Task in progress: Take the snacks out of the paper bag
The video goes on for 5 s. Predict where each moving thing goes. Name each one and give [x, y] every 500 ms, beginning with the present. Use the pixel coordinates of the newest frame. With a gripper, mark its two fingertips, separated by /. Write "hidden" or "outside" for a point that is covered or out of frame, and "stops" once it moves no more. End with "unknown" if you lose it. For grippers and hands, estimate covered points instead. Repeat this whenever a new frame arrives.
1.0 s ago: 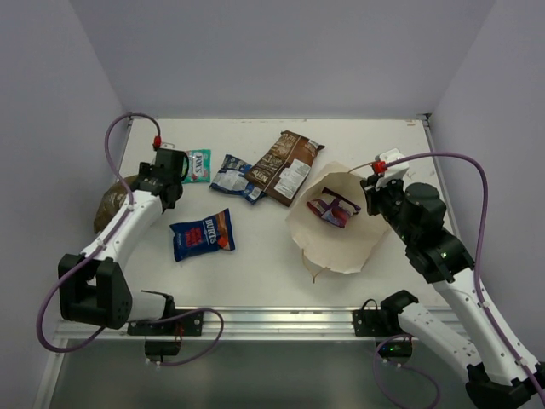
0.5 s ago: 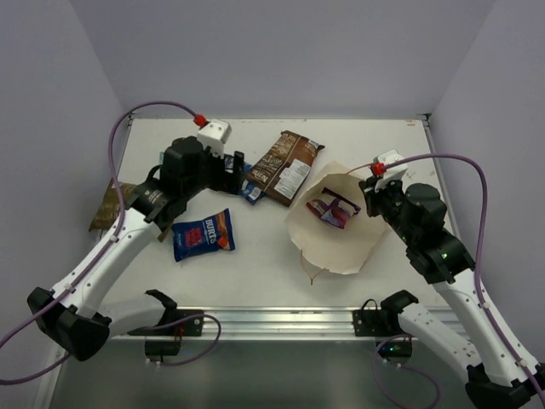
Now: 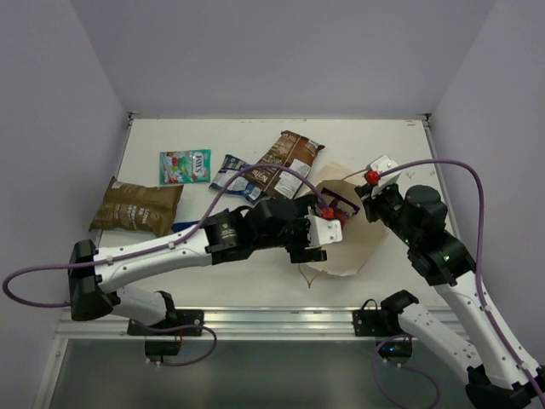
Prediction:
purple snack packet: [334, 207] [330, 214] hidden hidden [336, 210] [284, 195] hidden hidden [272, 242] stops
paper bag: [338, 221] [337, 226] [333, 232] [334, 232] [340, 227] [343, 220] [346, 217] [350, 217] [353, 215] [356, 187] [365, 168]
robot's left gripper: [314, 210]/[320, 245] [329, 217]/[323, 247] [324, 222]/[318, 247] [326, 230]/[326, 231] [328, 212]/[328, 212] [269, 190]/[269, 190] [255, 207]/[255, 207] [259, 213]/[261, 215] [268, 213]/[289, 237] [223, 173]/[255, 182] [179, 165]/[213, 165]
robot's right gripper: [356, 187]/[356, 187] [353, 192]/[353, 192] [349, 196]/[349, 196] [350, 196]/[350, 196] [358, 188]/[358, 188] [367, 183]/[367, 183] [375, 181]/[375, 181] [380, 182]/[380, 182] [382, 181]/[382, 181] [386, 162]/[386, 162] [404, 146]/[404, 146]

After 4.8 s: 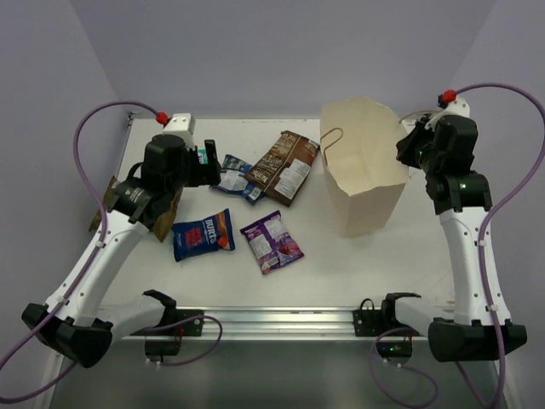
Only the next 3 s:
paper bag: [364, 165] [367, 174] [368, 181] stops
robot's left gripper: [186, 167]/[219, 167] [176, 165]/[210, 165] [174, 167]/[209, 166] [148, 151]/[187, 150] [64, 173]/[111, 173] [71, 196]/[117, 199] [77, 202]/[122, 204]
robot's right gripper: [400, 143]/[400, 143] [404, 161]/[404, 162] [400, 154]/[423, 168] [424, 152]/[462, 164] [443, 197]/[490, 194] [445, 218]/[493, 212] [442, 218]/[490, 211]

